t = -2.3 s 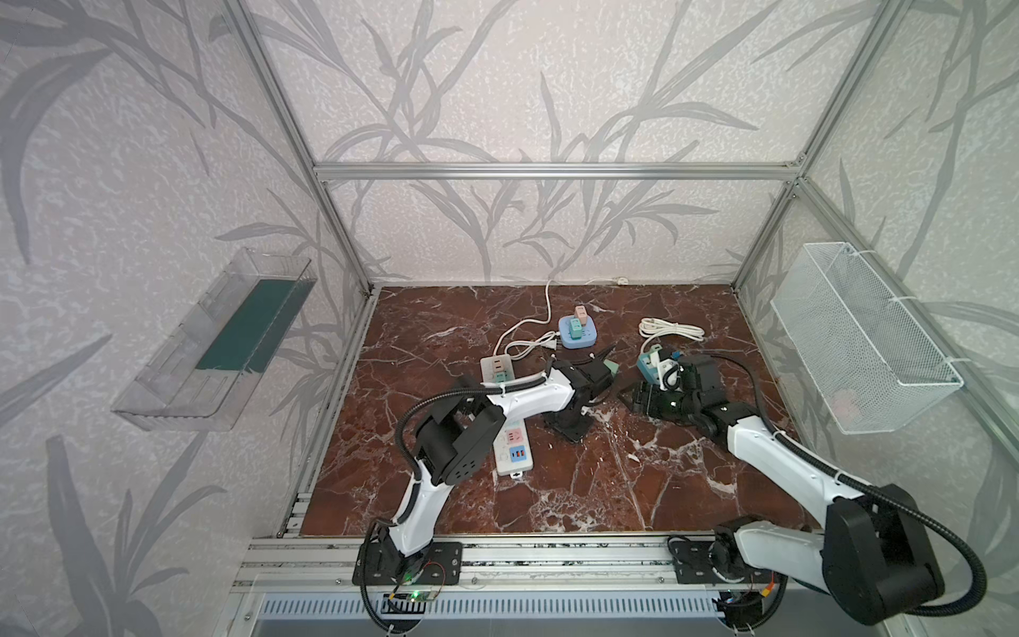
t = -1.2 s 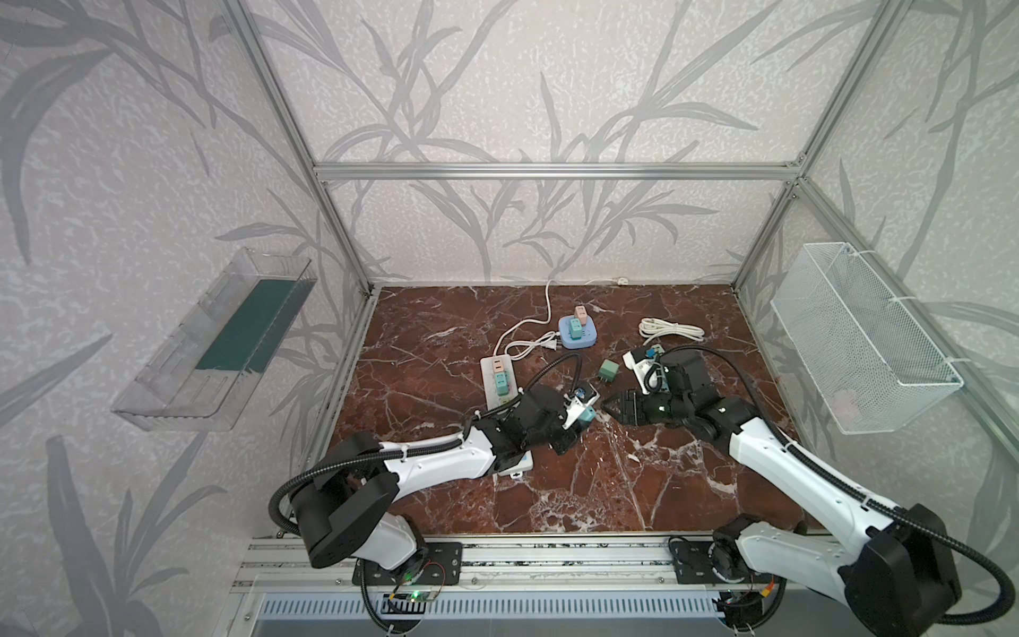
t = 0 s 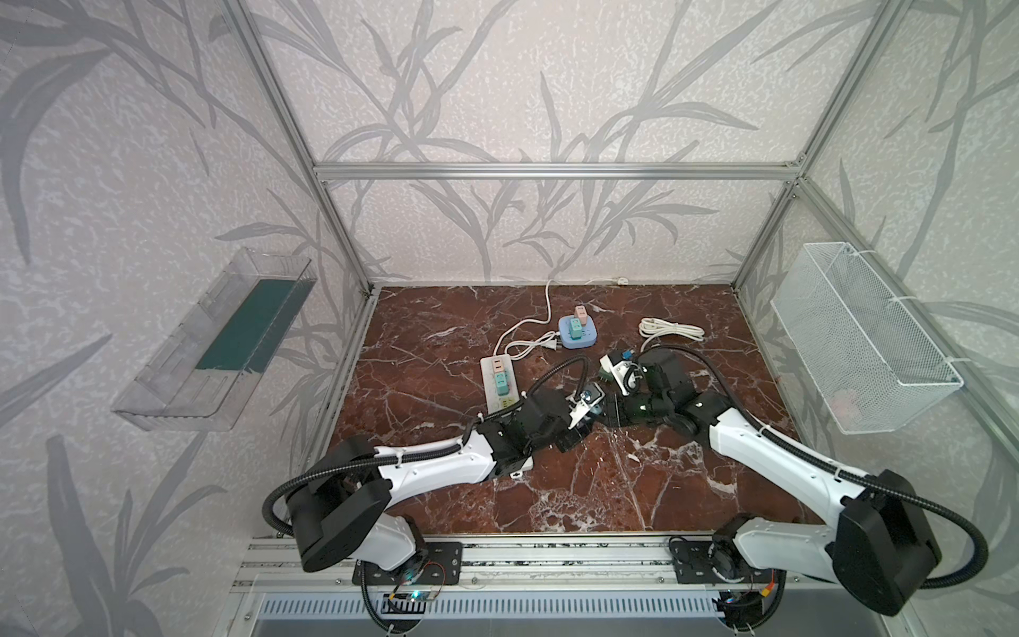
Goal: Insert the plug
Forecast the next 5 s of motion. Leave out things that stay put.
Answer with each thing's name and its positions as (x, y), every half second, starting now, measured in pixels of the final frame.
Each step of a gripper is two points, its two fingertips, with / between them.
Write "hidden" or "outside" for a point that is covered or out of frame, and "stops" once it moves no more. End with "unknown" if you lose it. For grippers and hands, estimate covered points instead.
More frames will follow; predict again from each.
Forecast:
teal plug: (596, 409) (583, 387) (554, 400) hidden hidden hidden hidden hidden hidden hidden hidden
robot's left gripper: (579, 398)/(594, 420) (487, 337)/(525, 342) (396, 342)/(419, 320) (392, 345)/(410, 321) stops
robot's right gripper: (585, 411)/(590, 410) (579, 392)/(587, 390) (528, 401)/(537, 397) (508, 411)/(517, 408) (501, 401)/(510, 398) (503, 399)/(512, 396) (503, 397)/(512, 395) (501, 400)/(511, 398) (501, 401)/(511, 399) (503, 403)/(512, 401) (502, 411)/(519, 407)

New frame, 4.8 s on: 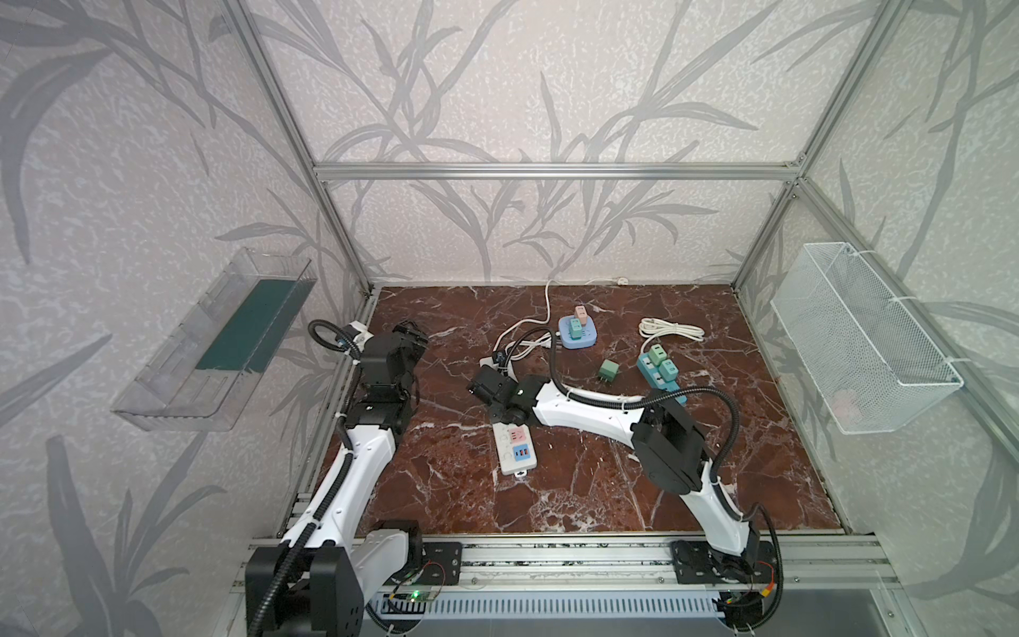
robot's left gripper: (397, 343)/(410, 321) (398, 344)/(411, 322) (401, 344)/(414, 324) (404, 345)/(417, 325) (406, 346)/(418, 326) (408, 342)/(420, 325) (419, 337)/(429, 322) (419, 336)/(429, 321) (420, 335)/(430, 320) (430, 334)/(440, 320) (464, 327)/(475, 315)
robot's right gripper: (503, 403)/(512, 401) (497, 411)/(519, 402) (505, 383)/(527, 375) (506, 394)/(526, 388) (507, 395)/(526, 389) (504, 395)/(523, 390) (510, 393)/(530, 387) (509, 394)/(527, 389) (512, 392)/(533, 385) (593, 344)/(622, 345) (595, 348)/(621, 352)

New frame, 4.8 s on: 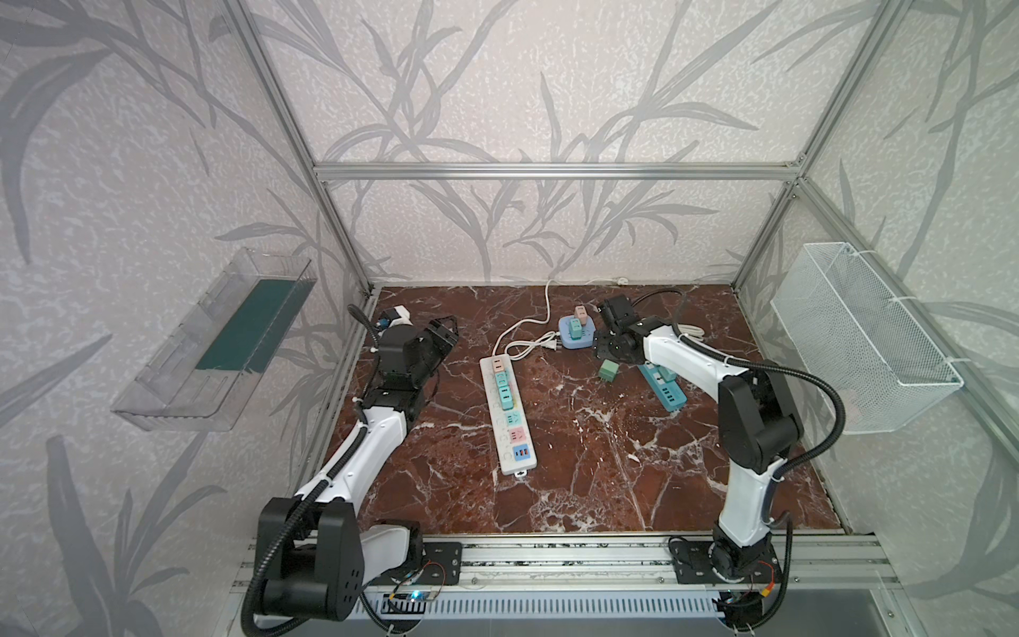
green plug: (608, 369) (608, 369) (608, 372) (610, 381) hidden hidden (581, 430) (582, 430) (583, 430) hidden hidden
robot's left gripper: (445, 332)/(455, 319) (473, 326)/(484, 315) (474, 326)/(485, 316) (474, 326)/(485, 316) (485, 327)/(497, 318) (491, 327)/(504, 320) (491, 320)/(506, 313) (509, 342)/(527, 337) (567, 379)/(587, 389) (572, 425)/(587, 441) (579, 429)/(591, 441)
robot's right gripper: (598, 347)/(627, 351) (600, 352)/(625, 358) (602, 363)/(624, 368) (607, 371)/(620, 374) (592, 422)/(607, 422) (572, 434)/(597, 437) (573, 422)/(600, 424) (640, 394)/(672, 397) (648, 395)/(673, 402) (637, 401)/(662, 407) (635, 407)/(660, 412)

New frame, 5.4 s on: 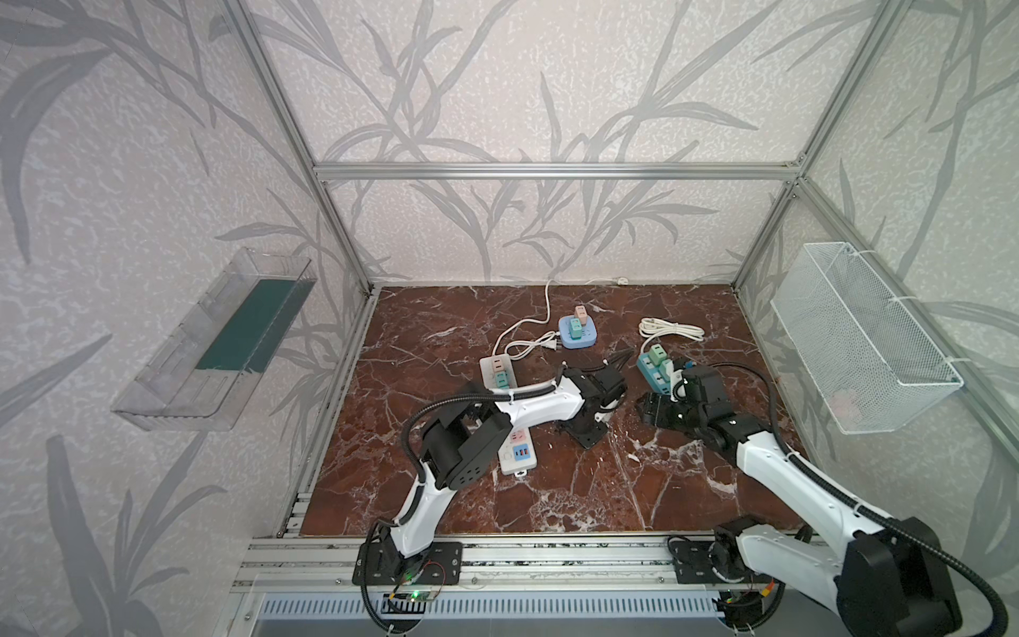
green plug: hidden hidden (586, 408) (598, 406) (603, 401) (605, 395) hidden hidden hidden hidden hidden
robot's left gripper: (580, 432)/(592, 445) (582, 434)/(592, 445) (579, 407)/(590, 419) (591, 399)/(601, 414) (591, 399)/(601, 415) (564, 369)/(590, 392) (423, 340)/(452, 323) (418, 347)/(437, 325) stops
robot's right gripper: (636, 404)/(662, 409) (639, 405)/(663, 410) (629, 394)/(648, 396) (592, 398)/(609, 394) (589, 405)/(595, 403) (600, 393)/(607, 391) (548, 422)/(557, 418) (505, 416)/(514, 412) stops

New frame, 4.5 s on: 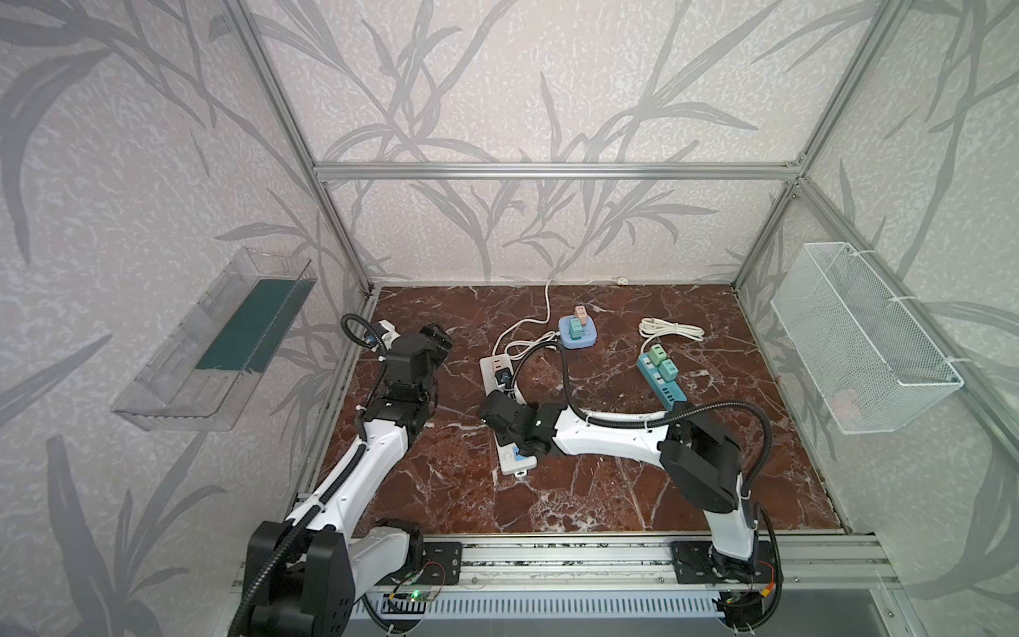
white power strip: (508, 416) (507, 411) (506, 406) (514, 392) stops
teal power strip: (662, 381) (662, 381) (662, 381) (662, 381) (662, 381) (662, 381) (662, 381) (662, 381) (662, 381) (658, 381) (639, 381)
robot's right gripper: (505, 415)/(514, 412) (502, 414)/(511, 412) (505, 406)/(514, 403) (512, 398)/(528, 393) (504, 372)/(526, 361) (519, 379)/(539, 369) (523, 381)/(545, 371) (621, 361)/(659, 358) (650, 383)/(686, 386) (642, 386)/(674, 389) (630, 392)/(654, 392)

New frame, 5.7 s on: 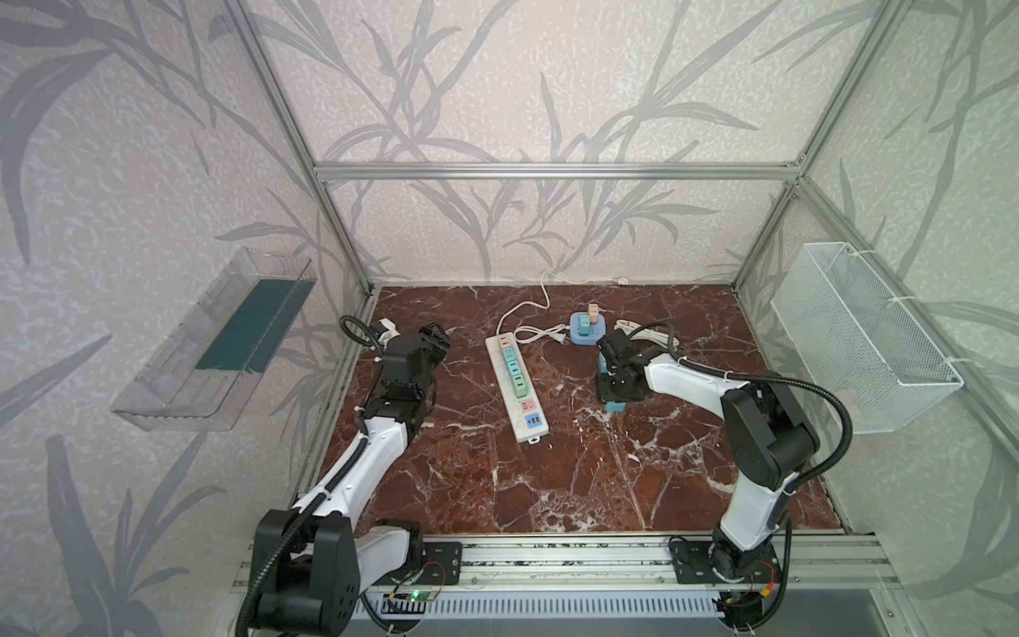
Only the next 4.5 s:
robot's left gripper: (422, 343)/(437, 324) (420, 340)/(441, 322) (412, 355)/(448, 337) (391, 371)/(434, 360) (395, 368)/(437, 362) (395, 386)/(433, 379) (407, 370)/(445, 368) stops
robot's right gripper: (600, 394)/(624, 393) (617, 366)/(654, 362) (632, 387)/(671, 376) (642, 367)/(679, 359) (641, 365)/(677, 357) (643, 363)/(677, 355) (648, 369)/(684, 361) (648, 386)/(683, 378) (659, 368)/(697, 366) (660, 369)/(698, 368)

